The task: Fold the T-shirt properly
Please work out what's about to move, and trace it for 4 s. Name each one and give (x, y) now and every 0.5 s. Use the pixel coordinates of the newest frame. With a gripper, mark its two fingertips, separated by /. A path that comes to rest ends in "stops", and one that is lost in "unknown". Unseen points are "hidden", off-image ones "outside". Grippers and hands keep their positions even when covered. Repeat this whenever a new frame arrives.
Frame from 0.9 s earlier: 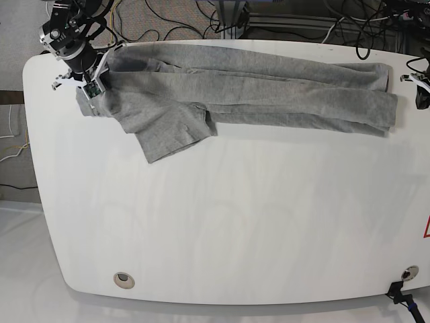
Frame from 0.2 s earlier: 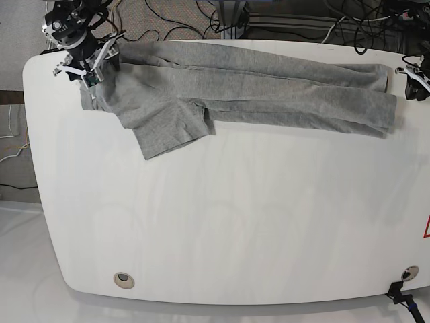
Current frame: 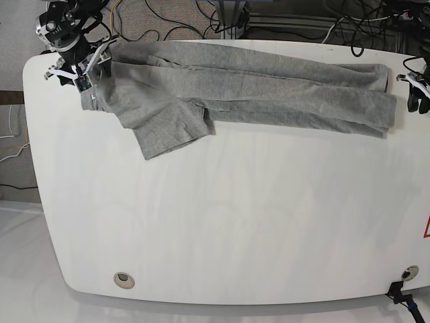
robot's left gripper: (420, 114)/(411, 113) (383, 122)/(374, 119) stops
robot's right gripper: (105, 79)/(86, 88) (117, 132)/(97, 141) (125, 149)/(107, 154) (145, 145)/(128, 149) (172, 137)/(159, 143) (157, 137)/(156, 138) (145, 109)/(144, 110) (157, 75)/(156, 76) (161, 73)/(141, 87)

